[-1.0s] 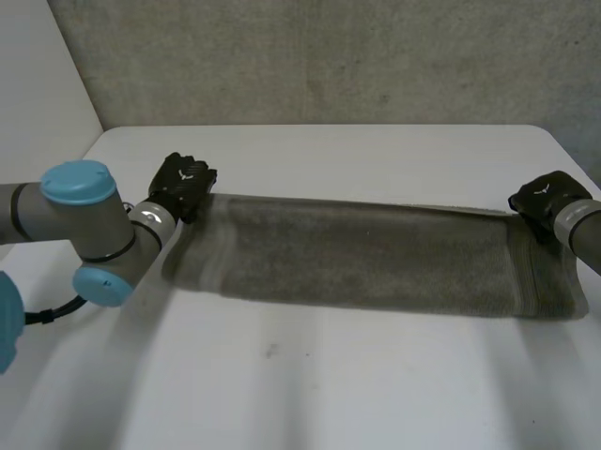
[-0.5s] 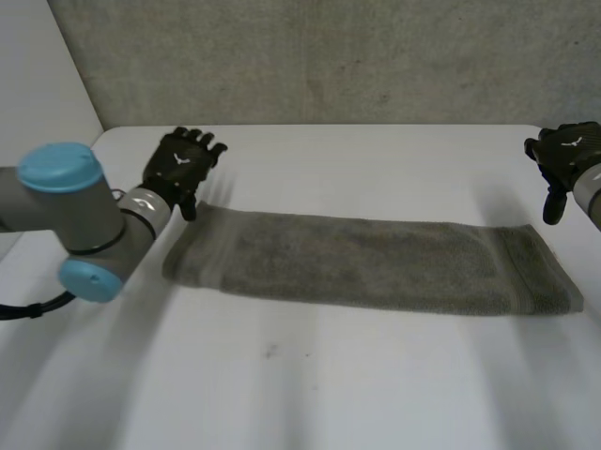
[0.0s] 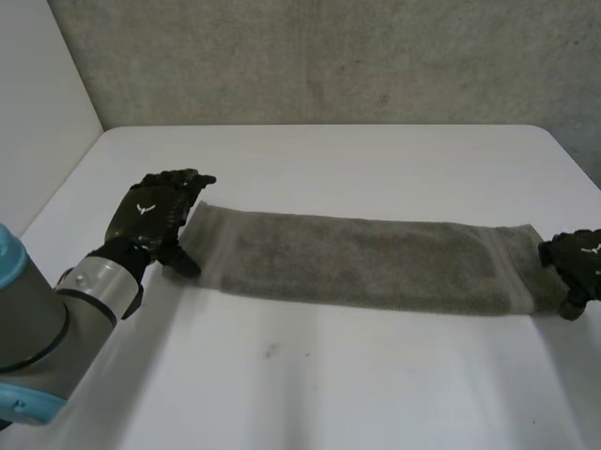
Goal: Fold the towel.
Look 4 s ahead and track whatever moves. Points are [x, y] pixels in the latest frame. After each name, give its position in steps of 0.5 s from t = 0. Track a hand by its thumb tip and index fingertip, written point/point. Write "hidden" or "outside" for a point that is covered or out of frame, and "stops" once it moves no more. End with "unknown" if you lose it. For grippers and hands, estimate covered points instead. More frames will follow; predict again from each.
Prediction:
gray towel: [371, 262] [366, 266] [362, 270] [358, 271] [358, 270] [357, 269] [344, 270] [332, 270] [319, 271]
left robot hand: [195, 273]/[213, 179] [194, 272]/[210, 177] [192, 271]/[207, 175] [191, 270]/[206, 174] [193, 271]/[208, 174] [195, 271]/[210, 174] [203, 236]/[211, 133] [212, 200]/[212, 93] [220, 165]/[213, 52]
right robot hand: [565, 314]/[544, 259] [446, 309]/[429, 269] [328, 303]/[314, 279] [287, 291]/[276, 275] [364, 268]/[352, 251] [440, 246]/[429, 227] [444, 217]/[434, 170] [448, 188]/[440, 113] [452, 158]/[445, 56]

